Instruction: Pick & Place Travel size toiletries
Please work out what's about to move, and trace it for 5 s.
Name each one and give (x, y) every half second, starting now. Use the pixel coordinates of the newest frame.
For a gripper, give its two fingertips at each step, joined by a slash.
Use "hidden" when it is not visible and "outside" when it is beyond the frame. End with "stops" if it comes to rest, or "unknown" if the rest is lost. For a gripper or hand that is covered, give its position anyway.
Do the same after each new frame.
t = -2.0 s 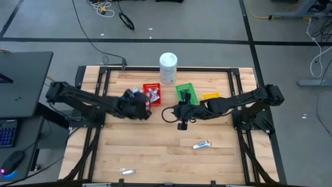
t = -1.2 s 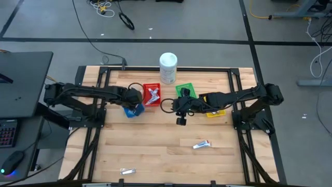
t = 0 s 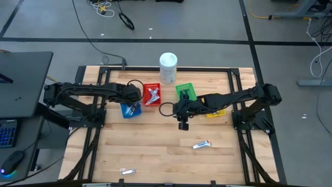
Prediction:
small toothpaste tube: (202, 145) (202, 145) (202, 145) (202, 145) (202, 145) (200, 143) (192, 135) (184, 127) (177, 119) (174, 110) (172, 106)
robot's left gripper: (129, 98)/(132, 100) (134, 100)/(136, 103) (137, 103)/(139, 106) (142, 102)/(144, 105) (144, 97)/(146, 100) (144, 94)/(146, 97) (149, 92)/(151, 95) (156, 95)/(158, 98) (160, 107)/(161, 110) (164, 106)/(167, 109) (166, 102)/(169, 106)
robot's right gripper: (173, 115)/(174, 110) (180, 122)/(180, 117) (202, 135)/(202, 130) (208, 141)/(209, 136) (203, 147)/(203, 141) (202, 147)/(201, 141) (201, 145)/(201, 141) (192, 144)/(191, 141) (176, 116)/(176, 112) (174, 107)/(174, 104) (171, 107)/(172, 104)

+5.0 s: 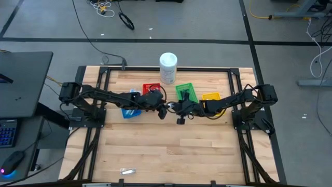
small toothpaste tube: (172, 106) (171, 106) (170, 106) (166, 103) (160, 100) (154, 97) stops
robot's left gripper: (166, 102)/(169, 106) (167, 102)/(169, 105) (167, 103)/(169, 105) (161, 98)/(162, 99) (145, 89)/(147, 91) (146, 90)/(149, 92) (149, 95)/(152, 100) (142, 123)/(143, 130) (136, 154)/(136, 161) (135, 168)/(135, 175) (132, 167)/(132, 174)
robot's right gripper: (172, 107)/(172, 104) (171, 107)/(171, 104) (170, 107)/(171, 104) (170, 105)/(171, 100) (171, 105)/(172, 100) (170, 107)/(172, 102) (170, 110)/(171, 105) (170, 109)/(172, 104) (170, 109)/(172, 105) (170, 117)/(171, 112) (171, 126)/(171, 120)

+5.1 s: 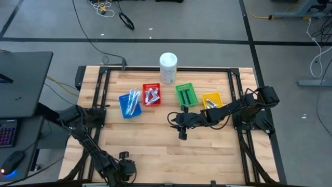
silver nail clipper: hidden hidden (155, 137) (163, 114) (172, 104) (174, 101) (172, 103) (172, 105) (172, 105) stops
robot's left gripper: (133, 167)/(133, 173) (138, 162)/(138, 165) (158, 137)/(158, 139) (160, 111)/(162, 113) (175, 101)/(175, 103) (176, 100)/(177, 102) (174, 103)/(174, 105) (174, 103)/(173, 105) (174, 105)/(173, 108) (174, 103)/(173, 105) (174, 101)/(174, 104)
robot's right gripper: (171, 126)/(171, 121) (169, 129)/(169, 123) (171, 135)/(170, 129) (177, 125)/(177, 119) (183, 112)/(184, 106) (192, 112)/(194, 107) (178, 117)/(179, 112) (173, 110)/(174, 104) (168, 109)/(169, 103) (168, 106)/(169, 100) (167, 107)/(168, 100)

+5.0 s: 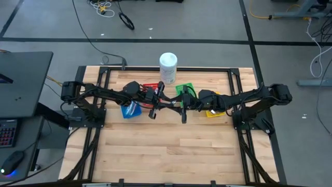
silver nail clipper: (174, 104) (175, 104) (175, 104) (176, 100) hidden hidden hidden (213, 109) stops
robot's left gripper: (174, 101)/(174, 104) (174, 102)/(173, 104) (174, 101)/(173, 105) (175, 98)/(174, 105) (172, 90)/(173, 97) (170, 92)/(172, 99) (170, 93)/(171, 100) (160, 83)/(163, 90) (128, 75)/(132, 82) (126, 83)/(129, 90) (128, 88)/(130, 95)
robot's right gripper: (167, 107)/(168, 100) (167, 106)/(167, 104) (167, 106)/(167, 104) (168, 102)/(169, 100) (193, 98)/(193, 97) (209, 106)/(210, 105) (210, 107)/(213, 105) (199, 101)/(201, 99) (196, 99)/(197, 95) (202, 103)/(203, 99) (212, 105)/(212, 101)

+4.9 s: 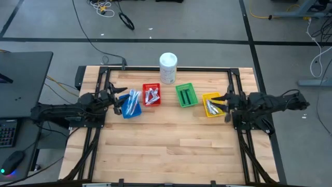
robot's right gripper: (210, 102)/(210, 98) (215, 109)/(215, 105) (210, 114)/(210, 111) stops

